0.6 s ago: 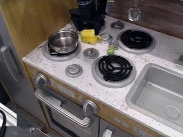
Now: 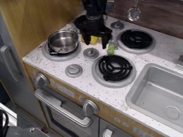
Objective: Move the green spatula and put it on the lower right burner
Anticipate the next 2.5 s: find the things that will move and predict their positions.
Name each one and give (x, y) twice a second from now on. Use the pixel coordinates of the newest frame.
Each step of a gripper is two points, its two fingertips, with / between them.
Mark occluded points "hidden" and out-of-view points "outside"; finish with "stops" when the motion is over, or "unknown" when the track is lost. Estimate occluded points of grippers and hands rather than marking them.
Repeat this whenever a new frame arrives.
green-handled spatula: (112, 48) (112, 48) (112, 48) (110, 46) (109, 55) (109, 64)
black robot gripper: (87, 45)/(104, 48) (99, 48)/(114, 52) (104, 51)/(116, 54) (104, 49)/(112, 51) (103, 58)/(109, 60) (102, 64)/(111, 66)

